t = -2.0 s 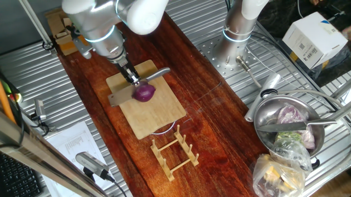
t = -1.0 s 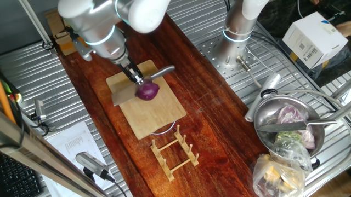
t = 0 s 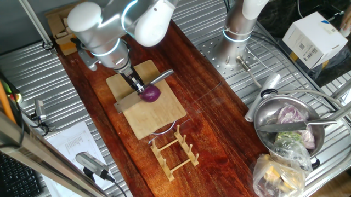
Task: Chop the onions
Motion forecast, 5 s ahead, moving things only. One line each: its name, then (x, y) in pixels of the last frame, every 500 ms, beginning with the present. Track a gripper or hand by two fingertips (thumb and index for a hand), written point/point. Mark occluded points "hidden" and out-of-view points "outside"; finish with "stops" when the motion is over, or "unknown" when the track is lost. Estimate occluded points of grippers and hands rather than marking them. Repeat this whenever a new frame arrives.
steel cleaver: (139, 94) (140, 91) (135, 92) (132, 94) (131, 95) (131, 96) (130, 96) (129, 97) (129, 96) (129, 92) (131, 95)
red onion: (150, 93) (150, 91) (144, 92) (142, 94) (141, 94) (140, 95) (139, 96) (139, 97) (139, 96) (139, 91) (141, 94)
gripper: (142, 90)/(142, 90) (141, 87)/(141, 87) (136, 89)/(136, 89) (134, 90)/(133, 90) (133, 90)/(133, 90) (134, 90)/(134, 90) (136, 91)/(134, 88) (135, 90)/(134, 89) (134, 89)/(134, 89) (134, 85)/(134, 85) (138, 87)/(138, 87)

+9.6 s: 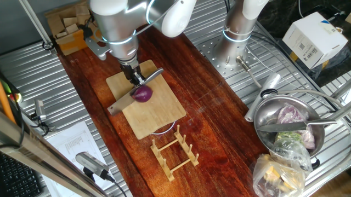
red onion: (142, 93) (141, 91) (141, 91) (142, 91) (142, 91) (141, 92) (141, 91) (141, 90) (142, 88) stops
human hand: (336, 28)/(341, 32) outside outside (310, 7)/(321, 13) (312, 8)/(322, 14) (312, 8)/(321, 14) outside outside outside outside outside

